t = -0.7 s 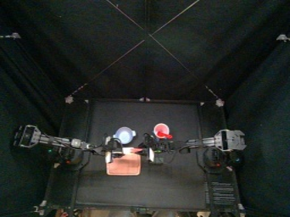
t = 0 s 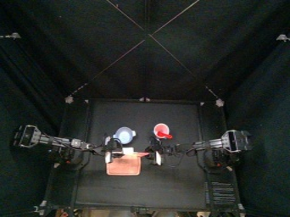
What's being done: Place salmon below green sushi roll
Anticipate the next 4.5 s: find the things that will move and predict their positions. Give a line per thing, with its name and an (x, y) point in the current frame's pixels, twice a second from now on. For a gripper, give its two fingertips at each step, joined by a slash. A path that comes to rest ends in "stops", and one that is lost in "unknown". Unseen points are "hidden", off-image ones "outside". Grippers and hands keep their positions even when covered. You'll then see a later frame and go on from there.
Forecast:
salmon slice: (143, 154) (148, 162) (154, 170) (154, 170) (155, 171) (156, 171) (156, 171) hidden hidden hidden
right gripper: (145, 157)/(145, 151) (149, 165)/(149, 159) (154, 173)/(153, 168) (154, 173)/(153, 168) (156, 174)/(153, 166) (157, 175)/(154, 164) (156, 177)/(153, 167) (154, 179)/(151, 169) stops

